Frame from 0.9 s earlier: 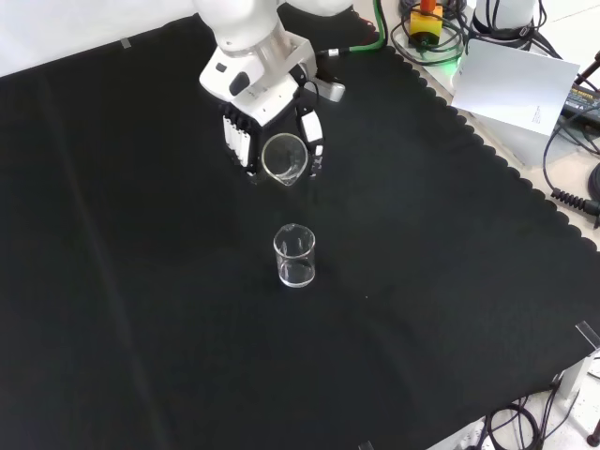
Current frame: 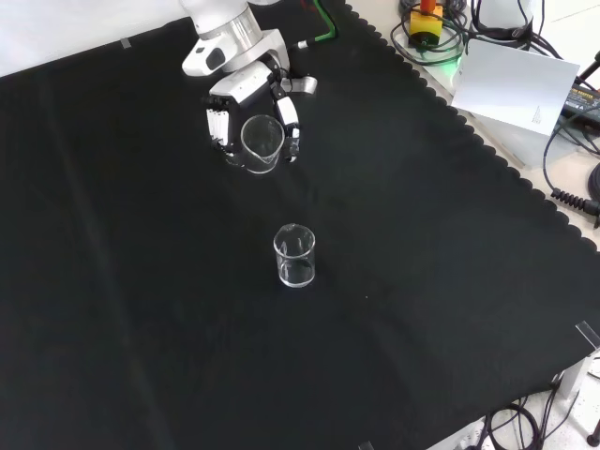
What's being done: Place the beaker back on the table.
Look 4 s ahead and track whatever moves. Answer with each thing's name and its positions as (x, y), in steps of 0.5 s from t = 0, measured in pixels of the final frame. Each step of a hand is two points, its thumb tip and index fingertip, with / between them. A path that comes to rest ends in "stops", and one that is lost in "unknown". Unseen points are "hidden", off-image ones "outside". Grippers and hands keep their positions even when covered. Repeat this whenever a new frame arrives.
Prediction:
clear glass beaker: (262, 144) (262, 168) (263, 191) (260, 199) (258, 200) (249, 193) (245, 194) stops
white and black robot hand: (291, 159)/(239, 165) (291, 180)/(242, 188) (292, 202)/(246, 211) (288, 209)/(242, 218) (286, 212)/(239, 220) (275, 204)/(226, 211) (268, 195)/(208, 202) (271, 168)/(202, 172) (282, 137)/(211, 135)

